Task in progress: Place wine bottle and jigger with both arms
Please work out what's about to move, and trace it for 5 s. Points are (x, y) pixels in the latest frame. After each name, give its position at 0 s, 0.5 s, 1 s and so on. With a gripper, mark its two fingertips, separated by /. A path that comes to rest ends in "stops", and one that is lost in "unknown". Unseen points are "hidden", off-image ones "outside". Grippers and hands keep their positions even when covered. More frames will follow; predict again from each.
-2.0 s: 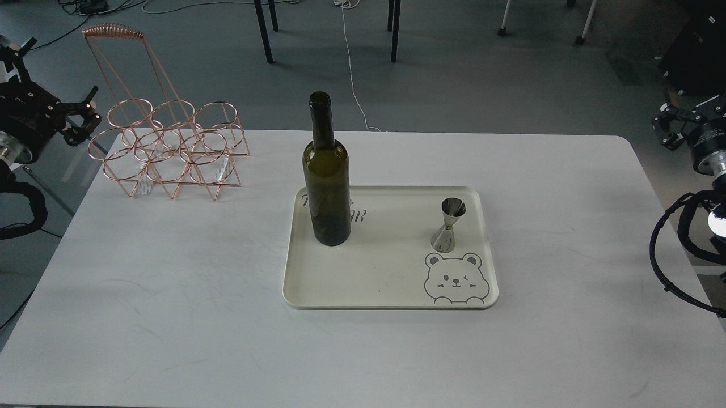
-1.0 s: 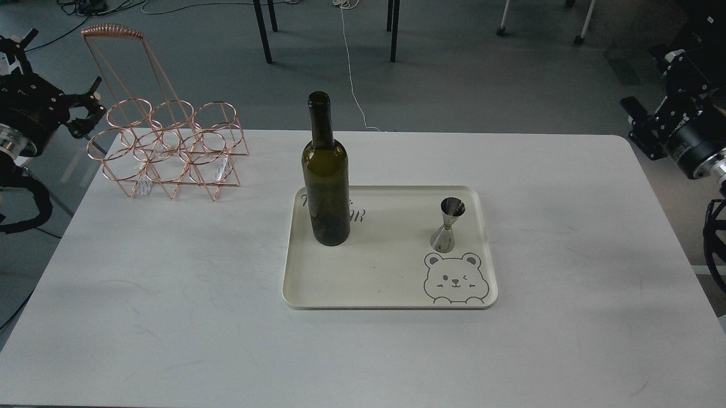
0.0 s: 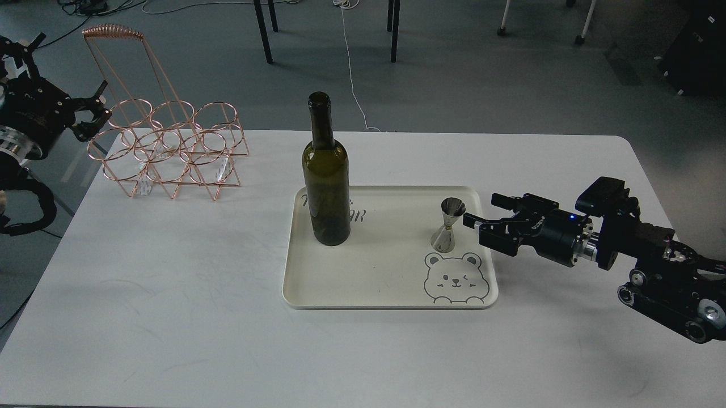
steel jigger: (448, 224) (448, 224) (455, 216) (496, 165) (577, 191) (599, 208) (588, 215) (581, 221) stops
robot's left gripper: (39, 39)/(98, 79) (32, 39)/(92, 79) (21, 33)/(83, 73) (11, 28)/(75, 69) (12, 25)/(76, 67) (12, 21)/(76, 63) (13, 21)/(77, 63) outside/(65, 60) outside/(43, 47) outside/(50, 45) (166, 28)/(152, 65)
robot's right gripper: (463, 219)/(486, 203) (436, 225)/(445, 216) (437, 224)/(438, 223) (490, 149)/(492, 148) (591, 182)/(593, 182) (593, 203)/(597, 203) (574, 206)/(588, 206) (565, 222)/(590, 221) (622, 223)/(652, 227) outside (725, 18)/(718, 61)

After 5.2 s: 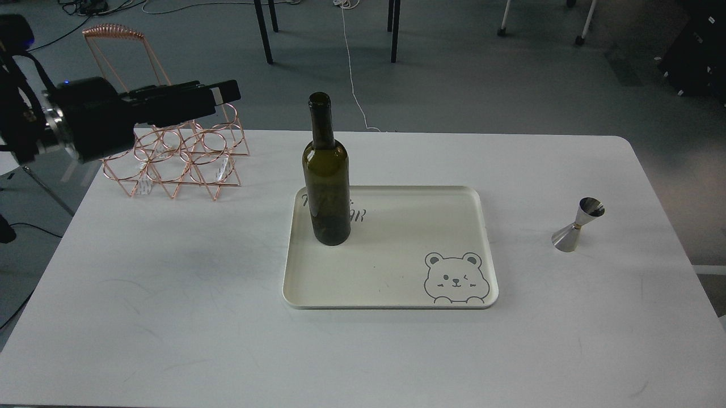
dark green wine bottle: (327, 179) (327, 179) (328, 180) (313, 160) (234, 107) (156, 82) (159, 78) (162, 74) (173, 89) (186, 108) (193, 125)
robot's left gripper: (234, 82)/(202, 87) (332, 127)/(294, 103) (344, 121)/(326, 112) (327, 93)/(322, 91) (201, 19)/(195, 16) outside outside outside outside (173, 18)/(161, 16) (193, 50)/(164, 44)
robot's right gripper: outside/(707, 47) outside/(718, 35) stops

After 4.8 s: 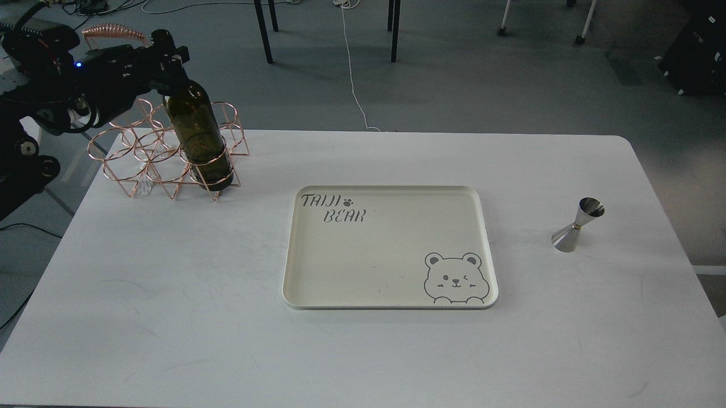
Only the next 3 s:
robot's left gripper: (188, 49)/(166, 44) (195, 47)/(151, 38) outside outside outside/(18, 37) outside/(42, 74) unknown
robot's right gripper: outside/(722, 33) outside/(721, 33) outside outside outside outside/(708, 104) unknown

